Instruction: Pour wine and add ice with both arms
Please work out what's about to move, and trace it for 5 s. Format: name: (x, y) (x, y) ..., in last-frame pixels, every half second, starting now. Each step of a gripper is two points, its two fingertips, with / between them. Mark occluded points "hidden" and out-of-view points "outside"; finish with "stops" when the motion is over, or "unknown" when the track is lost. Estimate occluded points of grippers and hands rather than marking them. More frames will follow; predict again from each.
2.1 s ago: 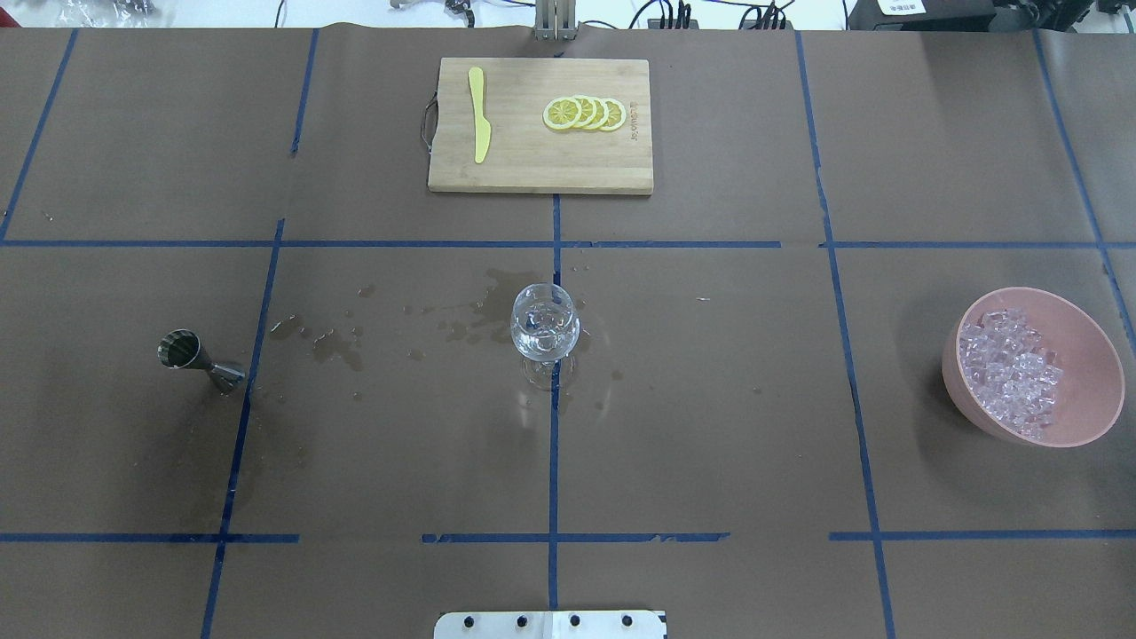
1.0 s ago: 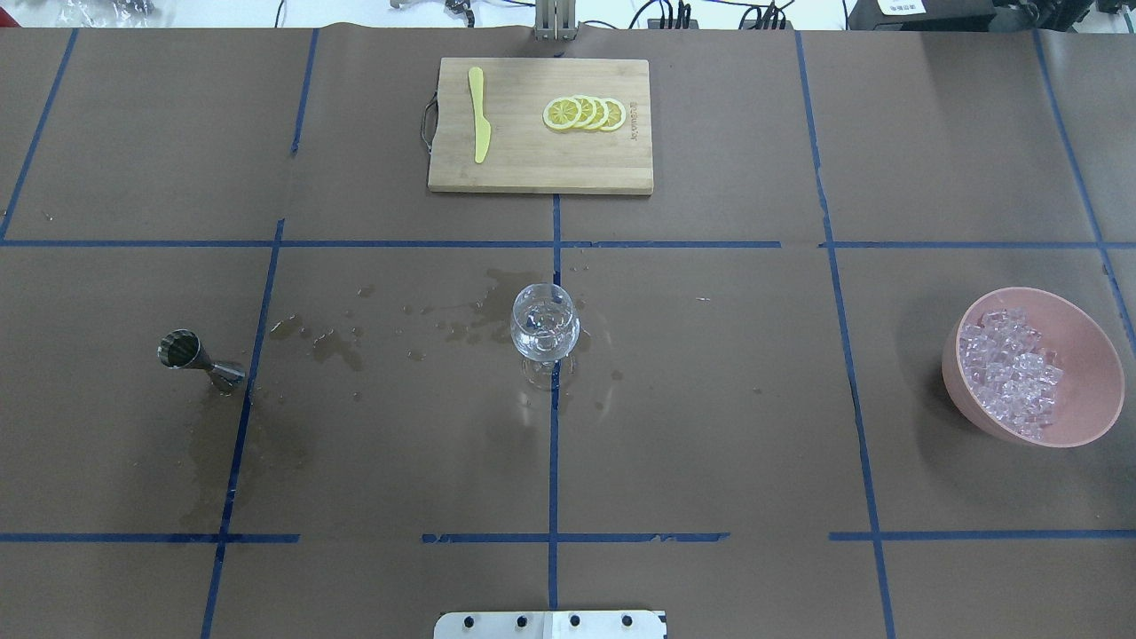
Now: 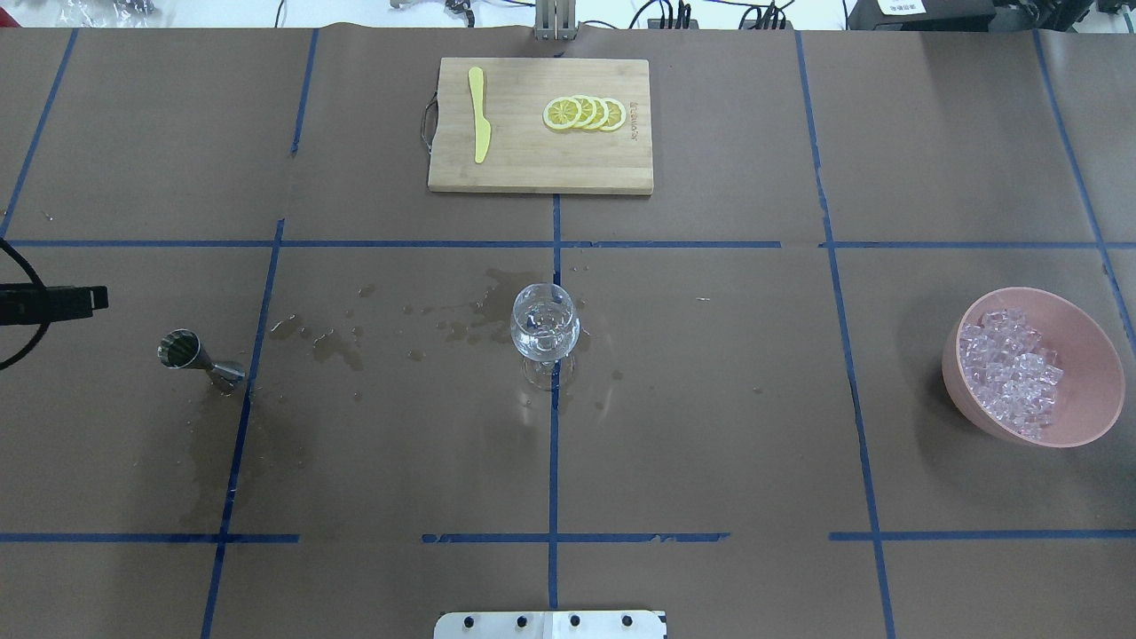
robot's left gripper: (19, 292)/(100, 294) (55, 335)/(137, 334) (104, 394)/(186, 387) (162, 425)/(243, 414) (171, 421)/(248, 407) (166, 417)/(240, 401) (179, 402)/(248, 385) (168, 371)/(236, 352) (169, 365)/(231, 347) (179, 363)/(233, 347) (181, 354)/(224, 341)

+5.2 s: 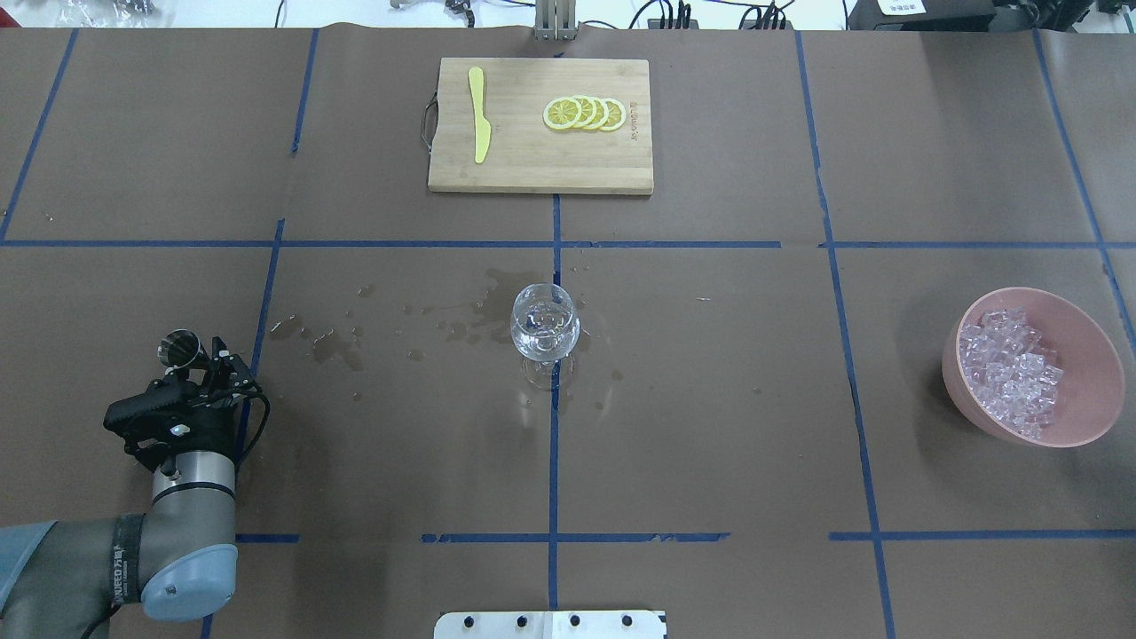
steel jigger: (201, 360) (197, 352) (198, 333) (223, 302) (261, 262) (296, 229) (314, 209) (321, 187) (329, 176) (367, 180) (405, 193)
robot's left gripper: (181, 352)/(222, 339) (197, 340)/(213, 335) (199, 316)/(215, 311) (230, 288)/(246, 283) (277, 238)/(295, 233) (297, 215)/(314, 211) (311, 195)/(330, 194) (324, 171)/(343, 170) (330, 159)/(350, 158) (368, 147)/(388, 149) (401, 181)/(420, 185)

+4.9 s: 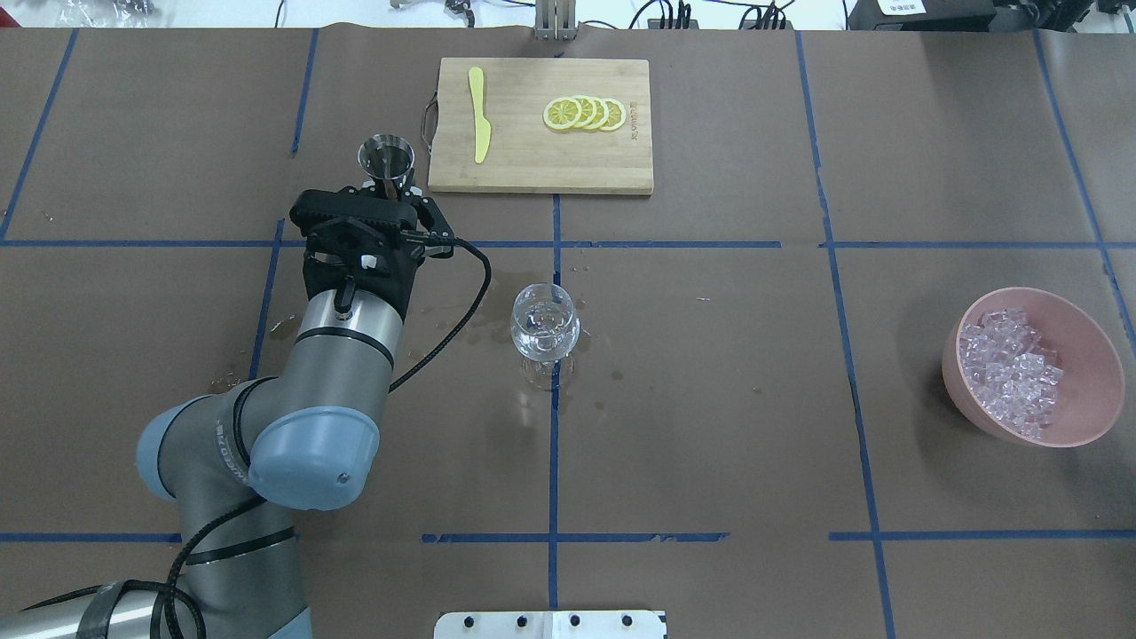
steel jigger: (396, 183) (431, 223) (452, 251) (464, 269) (468, 274) (474, 275) (479, 272) (478, 267) (476, 264) (473, 261) (469, 256)
robot's left gripper: (391, 169)/(411, 172) (423, 209)/(441, 214) (440, 237)/(458, 244) (453, 251)/(470, 260) (459, 255)/(475, 264) (470, 256)/(486, 266) (476, 248)/(489, 260) (476, 236)/(487, 250) (473, 229)/(483, 243) (470, 225)/(477, 239) (467, 218)/(472, 233)
robot's right gripper: outside outside outside outside outside (1109, 230)/outside (1071, 241)/outside (1059, 248)/outside (1048, 258)/(1123, 270) (1043, 263)/(1118, 275) (1036, 267)/(1112, 279)

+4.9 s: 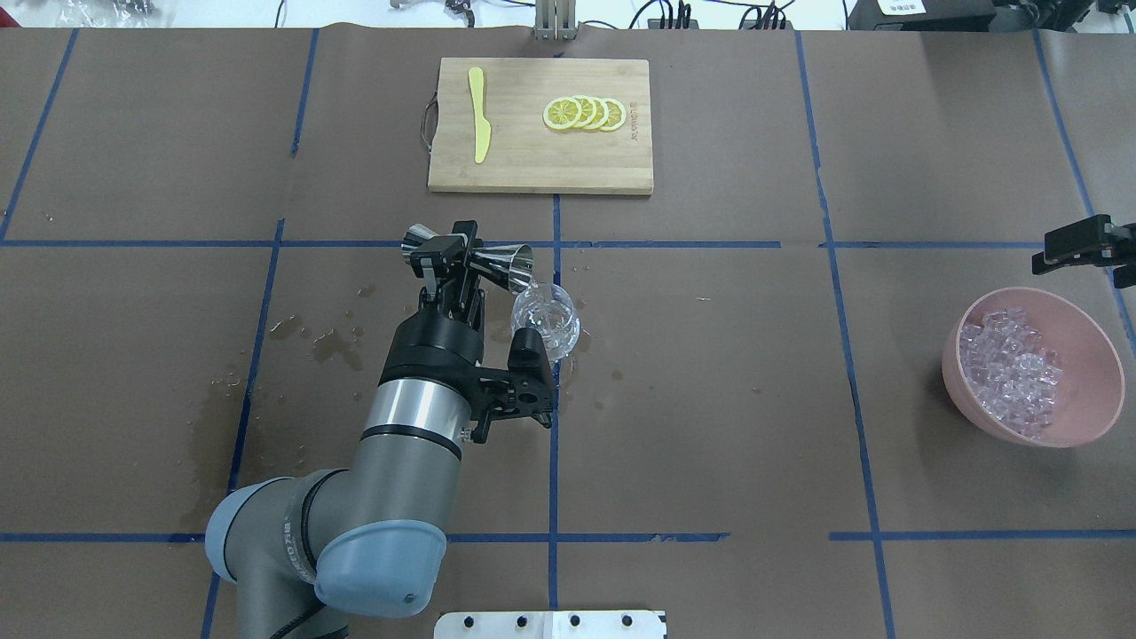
steel jigger: (470, 257) (465, 252) (465, 252) (469, 245) (434, 247) (400, 250) (373, 250) (347, 255) (316, 260) (289, 264) (278, 268)
robot's left gripper: (468, 220)/(473, 235) (466, 214)/(468, 229) (466, 214)/(469, 229) (466, 208)/(476, 222) (430, 208)/(446, 220) (405, 216)/(425, 225) (381, 220)/(401, 227) (357, 230)/(376, 234) (333, 240)/(351, 244) (300, 244)/(318, 248) (287, 247)/(305, 251)
robot's right gripper: (1037, 266)/(1113, 278) (1034, 269)/(1110, 280) (1030, 275)/(1107, 285) (1029, 280)/(1106, 290) (1039, 302)/(1113, 309) (1022, 314)/(1096, 320) (1015, 327)/(1089, 332) (1010, 341)/(1085, 346) (1007, 353)/(1082, 358) (1006, 355)/(1073, 359) (1002, 359)/(1059, 362)

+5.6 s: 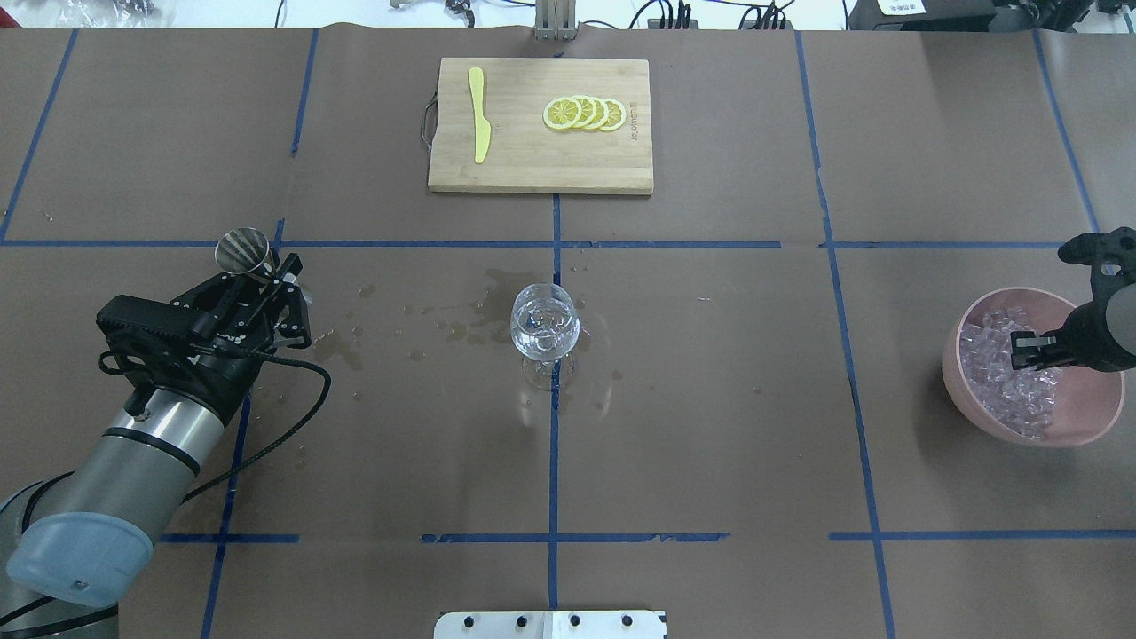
steel jigger: (266, 272) (265, 273) (224, 297) (199, 313) (187, 319) (174, 324) (179, 341) (184, 351) (186, 354) stops
clear ice cube: (1014, 357) (1017, 349) (1011, 335) (1000, 325) (978, 310) (951, 293) (923, 273) (906, 260) (897, 253) (890, 247) (882, 241)
robot's left gripper: (278, 251)/(296, 255) (279, 254)/(297, 257) (240, 281)/(257, 283) (216, 298)/(232, 298) (192, 295)/(206, 292) (176, 299)/(191, 297) (192, 322)/(207, 321) (194, 336)/(209, 335) (195, 341)/(210, 341) (194, 342)/(214, 341) (188, 341)/(221, 340)
robot's right gripper: (1014, 361)/(1034, 362) (1017, 350)/(1033, 351) (1012, 335)/(1028, 336) (1001, 326)/(1017, 326) (979, 307)/(994, 308) (953, 295)/(968, 296) (922, 270)/(936, 273) (904, 257)/(919, 261) (896, 251)/(911, 255) (891, 247)/(906, 251) (880, 238)/(895, 243)

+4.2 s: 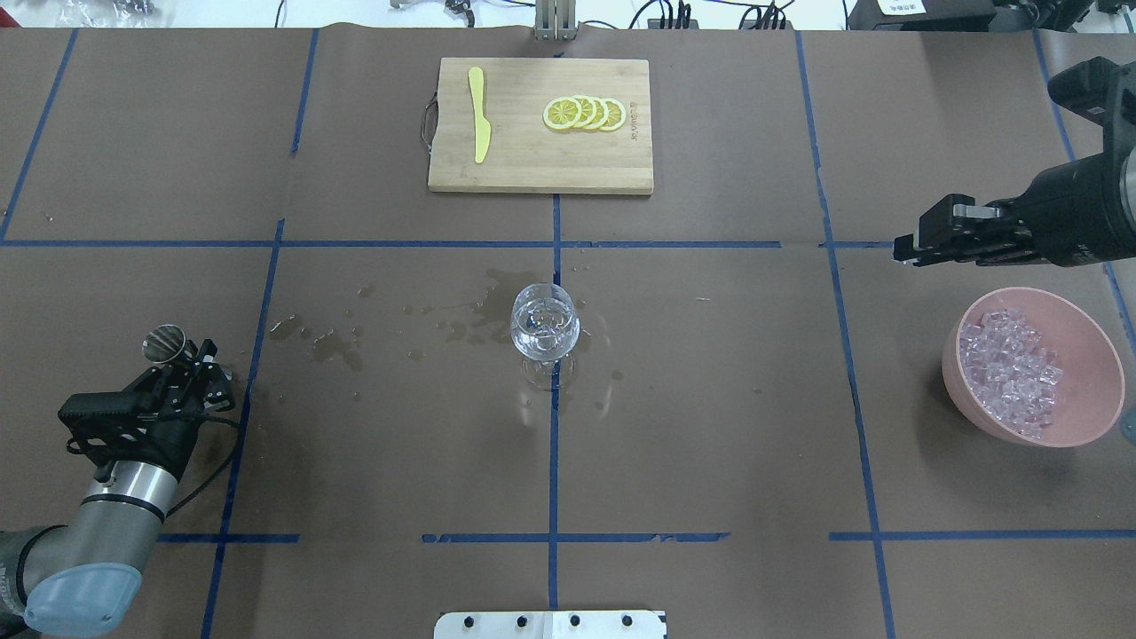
clear ice cube: (896, 252) (887, 244) (879, 239) (872, 235) (871, 233) (870, 231) (823, 235) (739, 246) (669, 259) (616, 274) (562, 289)
robot's left gripper: (196, 342)/(211, 341) (192, 342)/(217, 341) (183, 340)/(224, 339) (150, 348)/(222, 350) (162, 364)/(233, 369) (141, 392)/(213, 404) (141, 436)/(216, 452) (131, 463)/(209, 483) (81, 411)/(160, 445) (24, 347)/(103, 390) outside/(50, 352)
robot's right gripper: (896, 250)/(910, 254) (887, 242)/(901, 247) (878, 238)/(892, 243) (871, 232)/(886, 237) (871, 230)/(885, 235) (868, 228)/(883, 233) (822, 232)/(837, 236) (742, 242)/(757, 247) (647, 258)/(663, 262) (597, 262)/(614, 266) (561, 284)/(578, 287)

